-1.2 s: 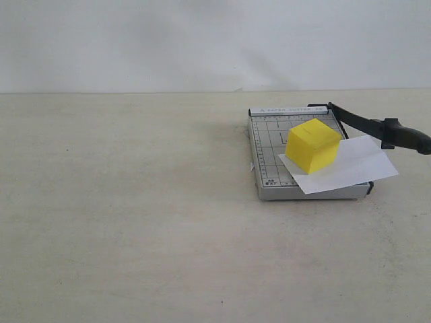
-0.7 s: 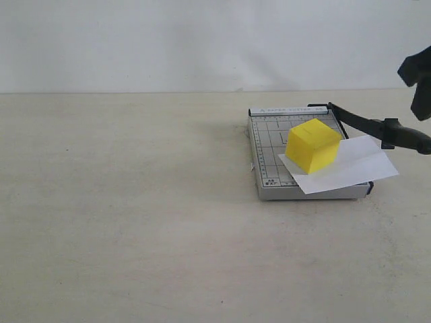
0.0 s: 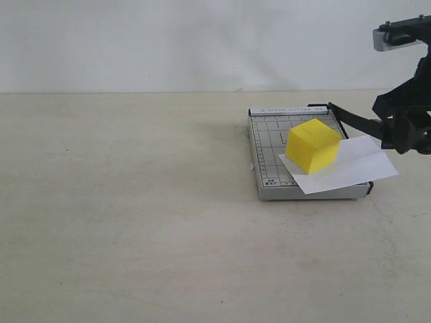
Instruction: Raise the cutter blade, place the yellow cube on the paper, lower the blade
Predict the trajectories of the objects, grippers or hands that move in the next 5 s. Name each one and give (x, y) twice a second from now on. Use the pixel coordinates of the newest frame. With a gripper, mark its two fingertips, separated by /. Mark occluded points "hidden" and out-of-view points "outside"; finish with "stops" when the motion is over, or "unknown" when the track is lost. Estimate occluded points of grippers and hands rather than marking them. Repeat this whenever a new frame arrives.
black cutter blade arm with handle: (385, 131) (385, 131) (383, 143) (378, 172) (377, 176) stops
robot's right gripper: (425, 127)/outside (425, 132)/outside (424, 147)/outside (407, 197)/(425, 194) (401, 211)/(418, 208) (404, 214)/outside (423, 119)/outside outside outside outside outside

